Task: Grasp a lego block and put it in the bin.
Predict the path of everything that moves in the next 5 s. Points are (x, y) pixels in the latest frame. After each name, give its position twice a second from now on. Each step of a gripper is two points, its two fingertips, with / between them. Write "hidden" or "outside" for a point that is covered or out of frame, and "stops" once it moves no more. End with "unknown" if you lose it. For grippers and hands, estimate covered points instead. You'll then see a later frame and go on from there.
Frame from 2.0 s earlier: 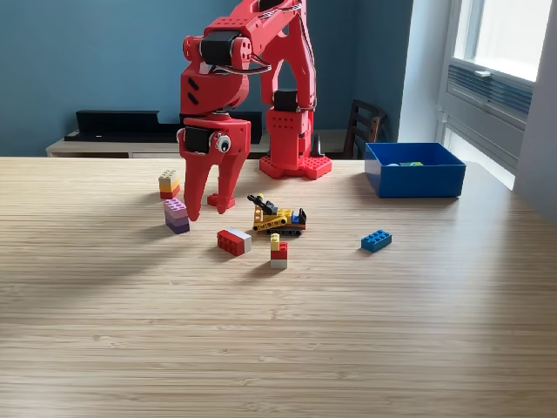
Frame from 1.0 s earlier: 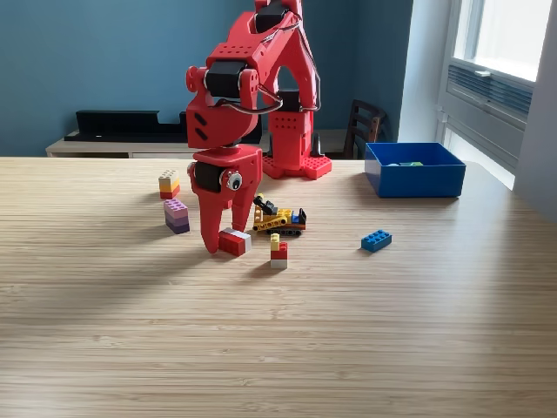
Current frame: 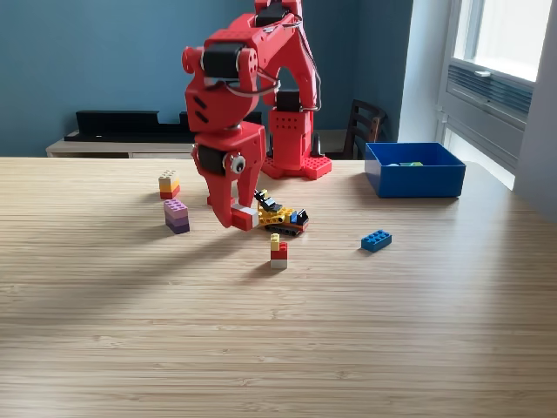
red and white lego block: (243, 218) (319, 179) (395, 140) (425, 128) (421, 158) (426, 159) stops
gripper: (243, 222)/(234, 227) (301, 149)/(296, 151) (399, 139)/(405, 142) (423, 124)/(433, 126) (423, 123)/(449, 126) (405, 136)/(405, 136) (275, 150)/(275, 150) (254, 149)/(254, 149) (253, 150)/(253, 150) (252, 161)/(252, 161) (269, 172)/(269, 172)

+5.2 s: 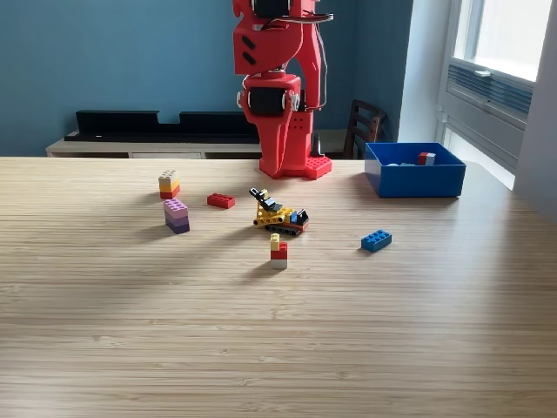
yellow and black lego excavator: (279, 215) (279, 215) (279, 215) (279, 215) (279, 215) (279, 215) (278, 214) (277, 212) (275, 182) (324, 138) (397, 119)
gripper: (276, 174)/(274, 175) (277, 172)/(269, 177) (281, 190)/(274, 196) (281, 200)/(273, 206) (280, 209)/(271, 213) (280, 210)/(271, 213) (281, 212)/(273, 215) (282, 212)/(278, 213) (282, 190)/(278, 191) (318, 126)/(316, 126) (408, 120)/(413, 120)

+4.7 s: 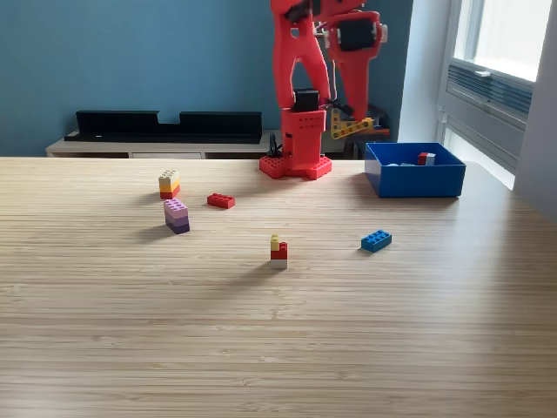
yellow and black lego excavator: (358, 123) (423, 116) (422, 116) (424, 159) stops
gripper: (360, 124)/(361, 123) (419, 114)/(426, 114) (418, 111)/(427, 111) (418, 113)/(426, 112) (363, 123)/(363, 123) (272, 134)/(271, 134) (269, 137)/(269, 137) (264, 140)/(264, 140) (207, 143)/(207, 143) (184, 164)/(170, 162) (193, 187)/(173, 188)

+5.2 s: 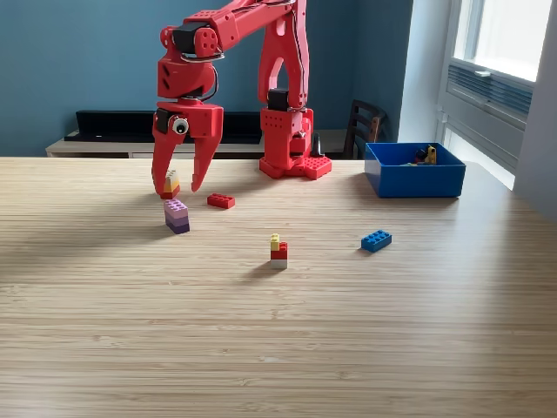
pink and purple lego stack: (177, 216) (177, 216) (177, 216) (175, 217) (184, 204) (218, 150) (311, 146) (391, 139) (428, 128) (432, 115) (414, 133)
gripper: (190, 195)/(165, 196) (181, 204)/(157, 206) (178, 220)/(158, 222) (177, 224)/(168, 226) (187, 211)/(179, 213) (216, 161)/(209, 162) (305, 159)/(303, 161) (384, 151)/(388, 153) (424, 137)/(430, 139) (430, 121)/(438, 122) (413, 125)/(427, 128)

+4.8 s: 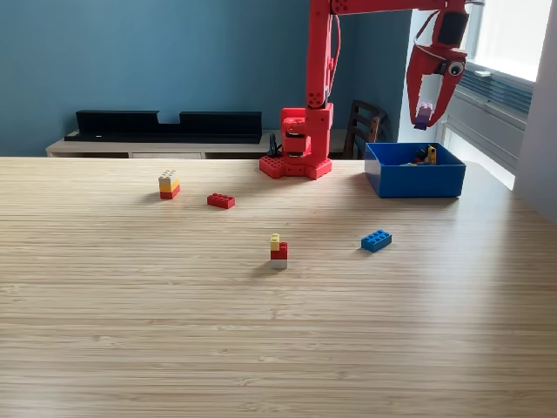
pink and purple lego stack: (424, 117) (400, 157) (395, 165) stops
gripper: (417, 125)/(425, 126) (412, 127)/(430, 131) (412, 129)/(412, 129) (307, 143)/(307, 143) (296, 144)/(296, 144) (272, 156)/(272, 156) (231, 177)/(231, 177) (239, 182)/(239, 182) (251, 186)/(251, 186) (270, 197)/(264, 202) (268, 228)/(263, 240)

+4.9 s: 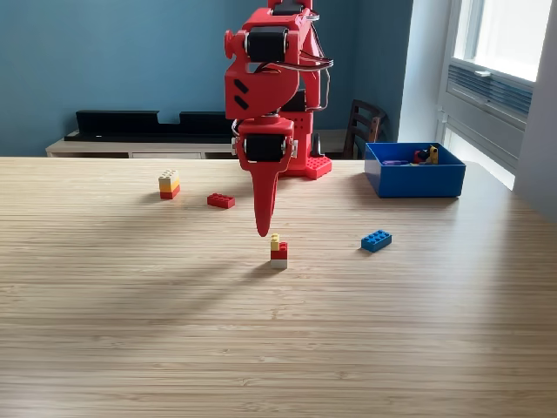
yellow-topped red and white lego stack: (278, 253) (278, 253) (278, 253) (278, 249) (277, 242) (328, 198) (389, 152) (424, 130) (424, 128) (422, 154) hidden
gripper: (269, 226)/(263, 237) (276, 238)/(272, 252) (277, 252)/(274, 266) (278, 256)/(276, 263) (276, 253)/(274, 256) (311, 224)/(309, 228) (398, 153)/(402, 155) (422, 136)/(428, 138) (420, 136)/(427, 137) (412, 140)/(429, 145) (428, 132)/(429, 133)

